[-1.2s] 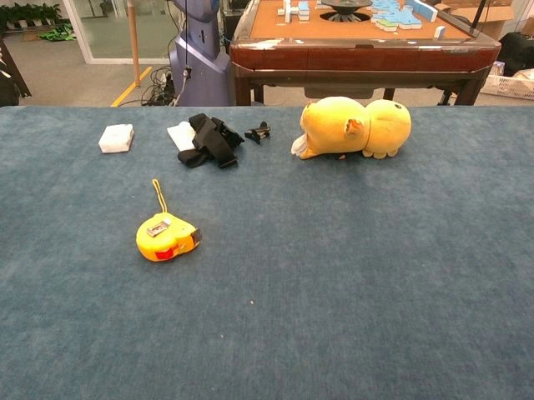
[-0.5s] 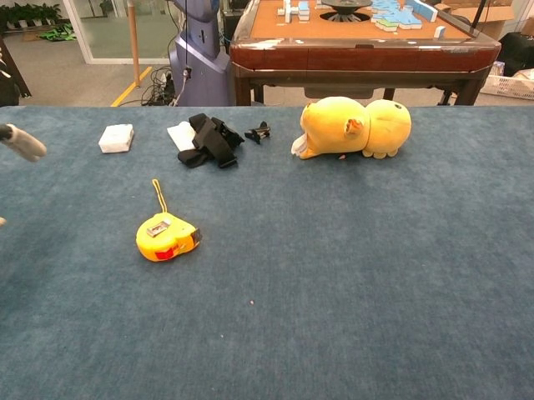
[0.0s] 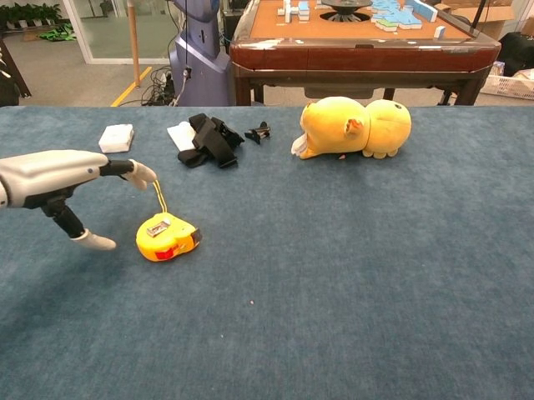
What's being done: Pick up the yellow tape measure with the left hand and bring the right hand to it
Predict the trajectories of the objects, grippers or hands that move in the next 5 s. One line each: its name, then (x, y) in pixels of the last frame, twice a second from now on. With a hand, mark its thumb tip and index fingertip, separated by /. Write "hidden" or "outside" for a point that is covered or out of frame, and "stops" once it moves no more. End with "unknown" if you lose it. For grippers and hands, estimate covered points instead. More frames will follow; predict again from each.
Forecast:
yellow tape measure: (167, 238) (167, 238) (164, 242) (159, 248) (158, 249) (155, 254) (154, 256) (156, 254) (162, 200) (175, 152) (194, 131)
left robot hand: (113, 246)/(144, 187) (126, 259)/(167, 202) (121, 269)/(168, 216) (122, 274)/(165, 222) (140, 279)/(179, 227) (140, 281)/(175, 233) (134, 281)/(169, 234) (140, 279)/(169, 231) (148, 226)/(170, 178) (164, 180)/(181, 129) (184, 161)/(200, 106)
right robot hand: outside outside outside outside outside outside outside outside outside (456, 108)/(439, 73) (340, 105)/(328, 76)

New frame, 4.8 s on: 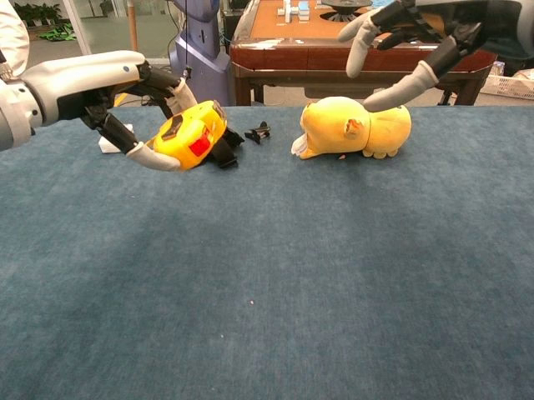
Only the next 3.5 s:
yellow tape measure: (189, 136) (201, 124) (213, 124) (221, 124) (219, 125) (201, 123) stops
left robot hand: (179, 165)/(195, 111) (191, 154)/(206, 99) (205, 154)/(217, 99) (215, 154)/(226, 99) (211, 153)/(223, 100) (191, 148)/(204, 99) (189, 146)/(203, 97) (191, 144)/(204, 94)
right robot hand: (366, 105)/(352, 75) (300, 106)/(291, 78) (267, 111)/(263, 84) (251, 118)/(249, 90) (251, 128)/(250, 97) (259, 131)/(264, 110) (265, 116)/(272, 103) (267, 97)/(273, 88)

